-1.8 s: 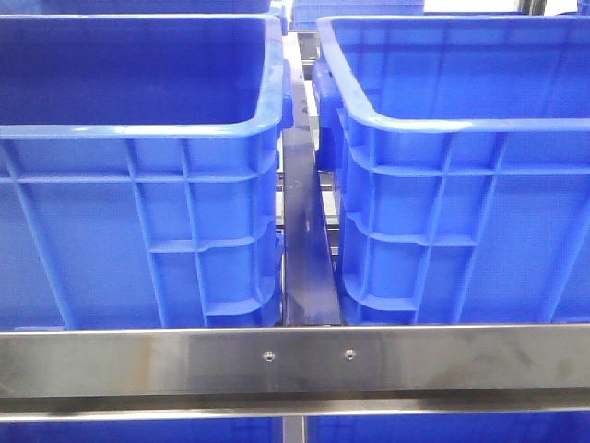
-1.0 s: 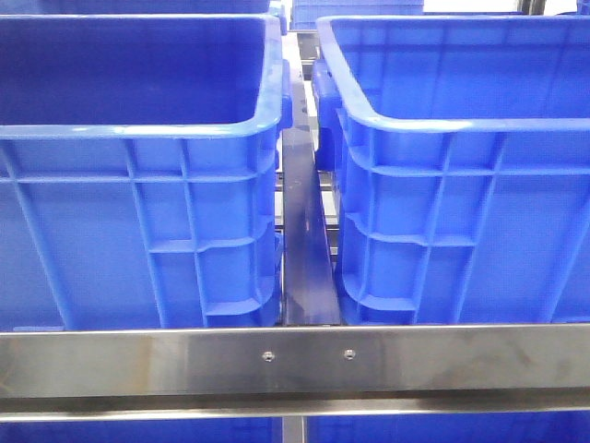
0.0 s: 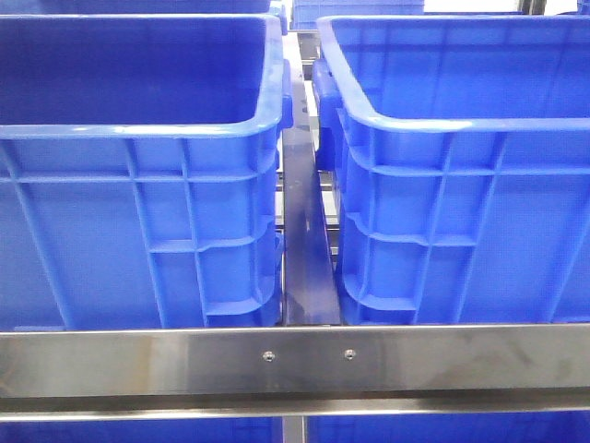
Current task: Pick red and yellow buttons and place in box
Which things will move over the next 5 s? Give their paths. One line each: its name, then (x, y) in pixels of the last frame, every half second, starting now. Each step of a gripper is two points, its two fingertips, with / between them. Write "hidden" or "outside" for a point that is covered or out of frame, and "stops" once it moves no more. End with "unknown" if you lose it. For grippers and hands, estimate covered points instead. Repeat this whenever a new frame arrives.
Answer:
left gripper: outside outside outside outside (5, 103)/(78, 96) (13, 125)/(79, 119) (20, 141)/(83, 136) (21, 133)/(83, 127) (19, 145)/(80, 139) (24, 170)/(78, 166) (25, 173)/(67, 170)

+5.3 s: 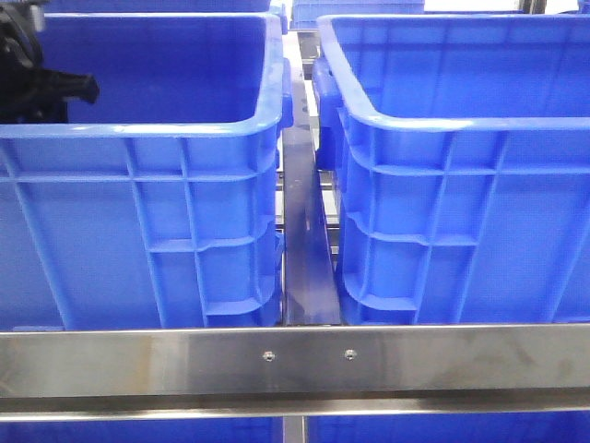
red push button: hidden (18, 62) (29, 4) hidden hidden hidden hidden hidden hidden hidden hidden
left gripper: (18, 167)/(60, 164) (0, 70)/(43, 64) (0, 13)/(41, 7) outside outside outside outside outside outside outside outside

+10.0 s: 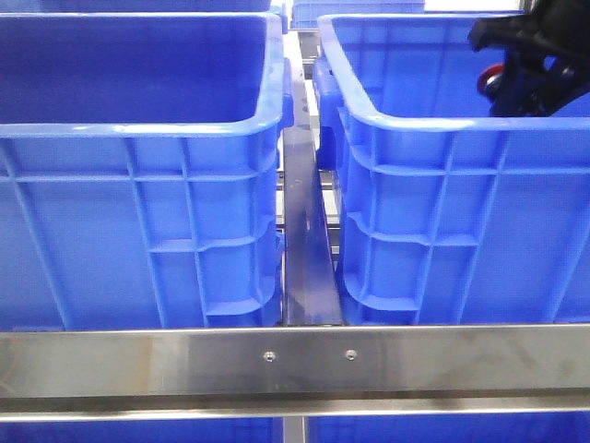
red push button: (507, 92) (479, 116) hidden hidden hidden hidden hidden hidden hidden hidden hidden
right gripper: (493, 114)/(525, 125) (466, 129)/(501, 138) (471, 129)/(505, 141) (461, 131)/(524, 154) (448, 123)/(532, 152) (465, 87)/(549, 114) outside outside outside outside outside

